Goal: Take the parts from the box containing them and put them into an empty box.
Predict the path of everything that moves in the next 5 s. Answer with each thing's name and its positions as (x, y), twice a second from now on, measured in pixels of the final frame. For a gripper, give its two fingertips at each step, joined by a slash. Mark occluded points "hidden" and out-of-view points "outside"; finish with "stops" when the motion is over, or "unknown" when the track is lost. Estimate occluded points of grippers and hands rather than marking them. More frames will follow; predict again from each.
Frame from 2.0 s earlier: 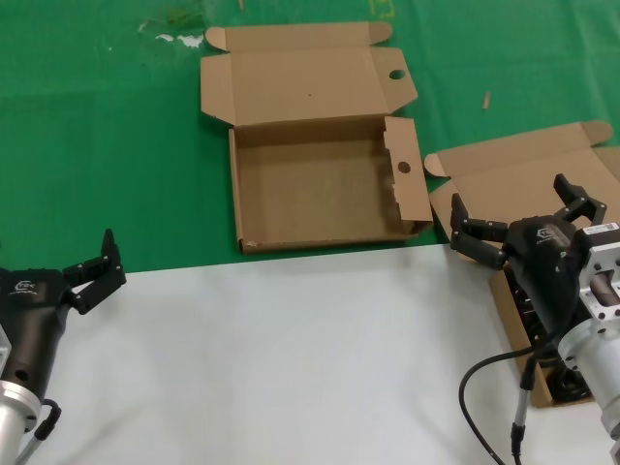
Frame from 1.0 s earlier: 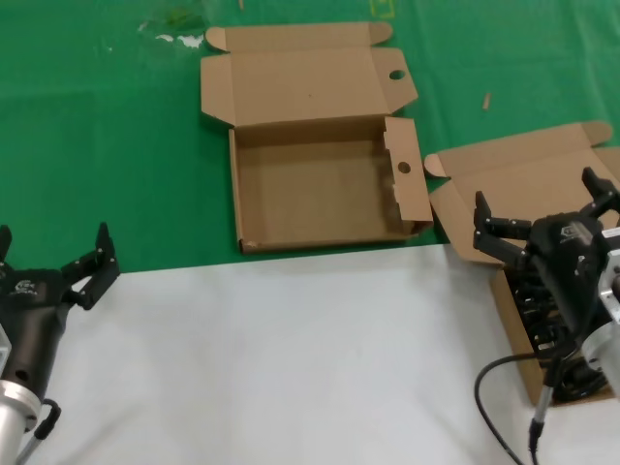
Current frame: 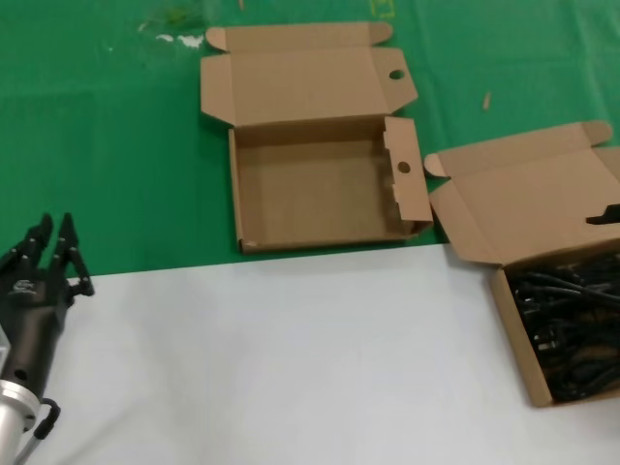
coiled black power cable: (575, 294) (575, 294) (575, 294) (575, 294) (574, 290) (548, 265) (409, 197) (334, 176) (304, 184) stops
right gripper: (573, 320)/(586, 221) (583, 322)/(591, 225) (579, 322)/(580, 236) (572, 302)/(573, 272) (571, 291)/(572, 277) (544, 263)/(545, 251) (395, 198)/(395, 186) (325, 181)/(319, 160) (308, 195)/(292, 160) (311, 197)/(311, 116) (325, 197)/(363, 110)

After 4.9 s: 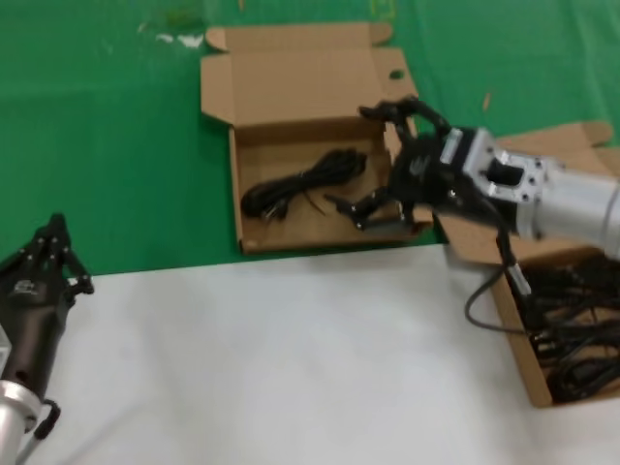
left gripper: (54, 214)/(61, 214) (46, 214)/(68, 213) (29, 216)/(83, 215) (9, 225)/(99, 223) (1, 230)/(107, 227) stops
right gripper: (325, 197)/(359, 110) (328, 196)/(378, 106) (335, 188)/(401, 104) (358, 180)/(438, 113) (393, 181)/(484, 133) (436, 188)/(535, 160) (458, 195)/(561, 177) stops

